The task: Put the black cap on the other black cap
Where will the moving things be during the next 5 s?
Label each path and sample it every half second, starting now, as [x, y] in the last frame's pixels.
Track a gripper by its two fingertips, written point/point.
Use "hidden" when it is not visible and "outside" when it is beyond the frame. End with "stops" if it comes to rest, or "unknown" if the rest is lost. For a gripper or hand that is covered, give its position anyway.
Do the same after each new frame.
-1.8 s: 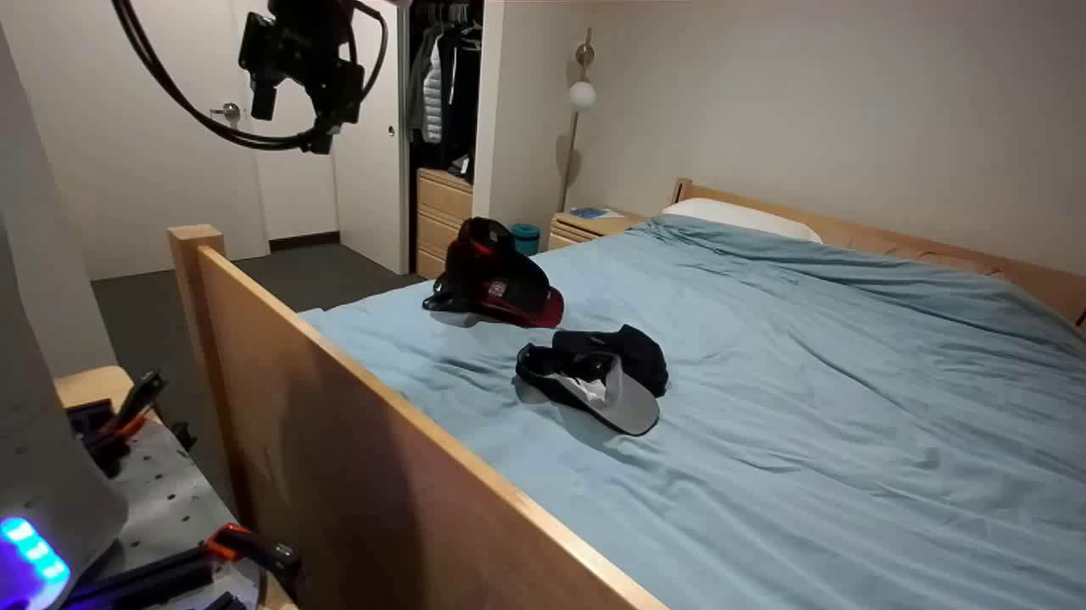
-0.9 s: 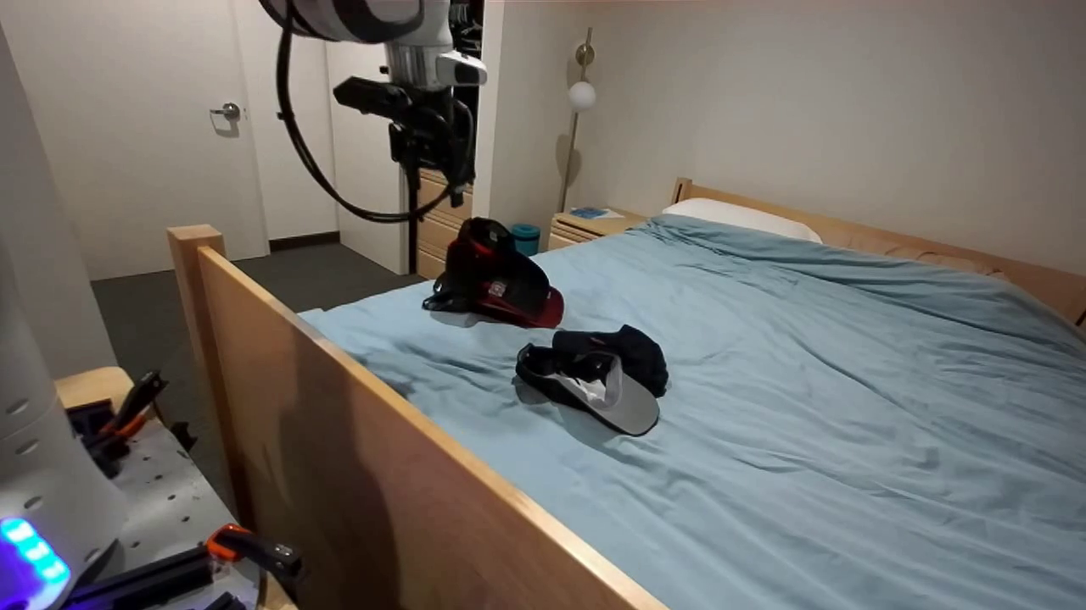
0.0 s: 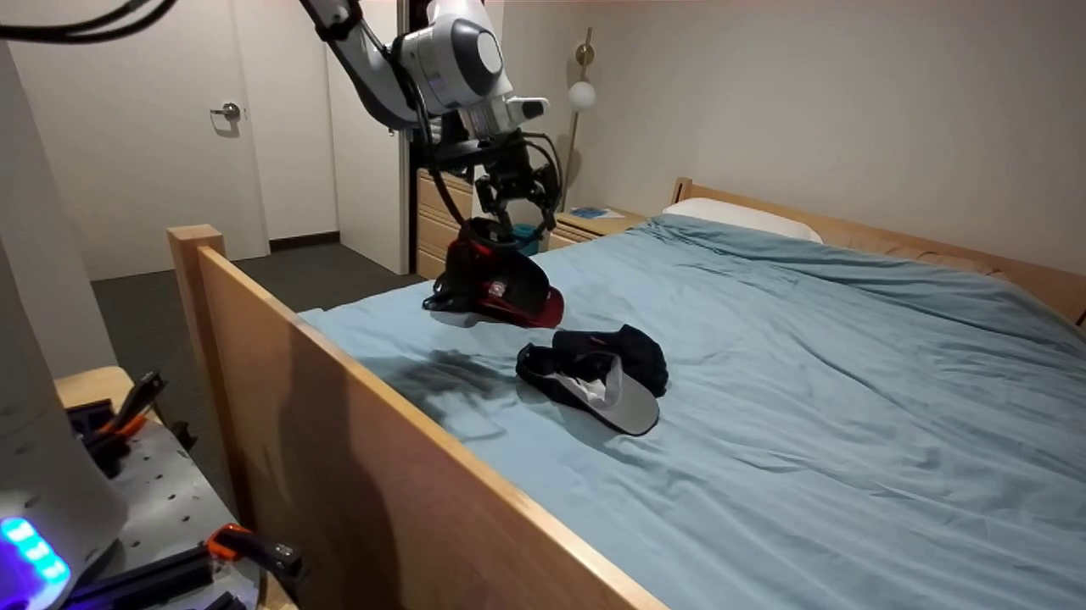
gripper: [551, 228]/[511, 232] [559, 274]/[523, 275] [558, 289]/[523, 288] [556, 303]/[523, 300] [576, 318]/[546, 314] [589, 324]/[562, 324] [590, 332]/[564, 332] [580, 337]/[555, 338] [595, 333]/[568, 334] [603, 325]/[583, 326] [601, 317]/[594, 318]

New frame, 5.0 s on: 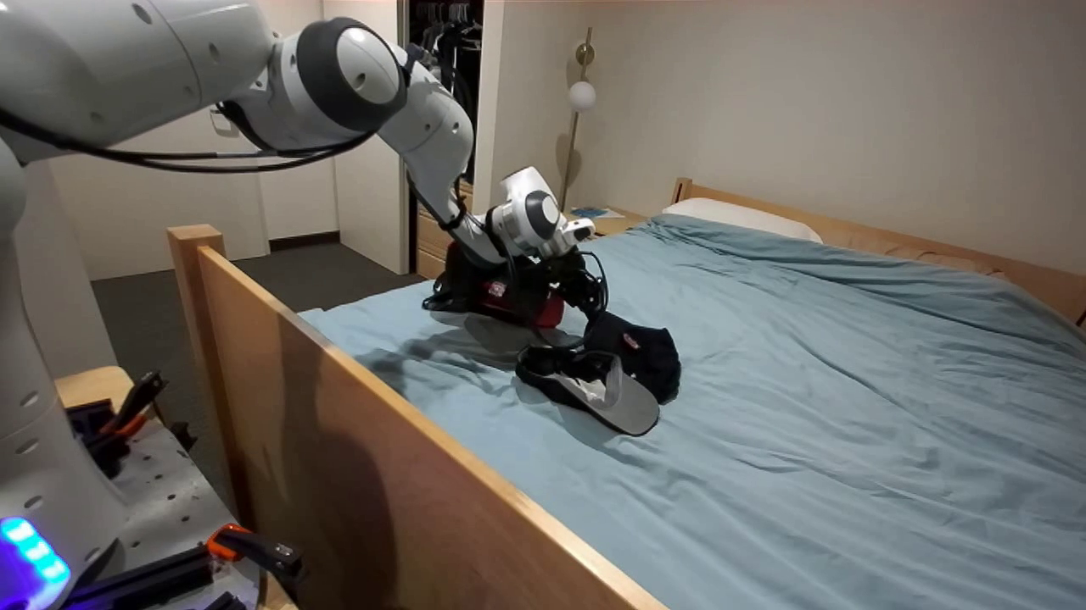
black baseball cap with small logo: [636, 356] [610, 323] [580, 288] [548, 263] [549, 280] [549, 298] [557, 301] [575, 302] [592, 342] [604, 371] [604, 371]
gripper: [601, 317]/[594, 318] [608, 281]/[606, 281] [590, 228]/[588, 227] [575, 202]/[573, 201] [555, 274]/[553, 272] [604, 302]/[602, 300] [624, 264]/[623, 262] [640, 260]/[639, 258] [654, 307]/[648, 300] [654, 313]/[636, 287] [612, 262]/[591, 229]

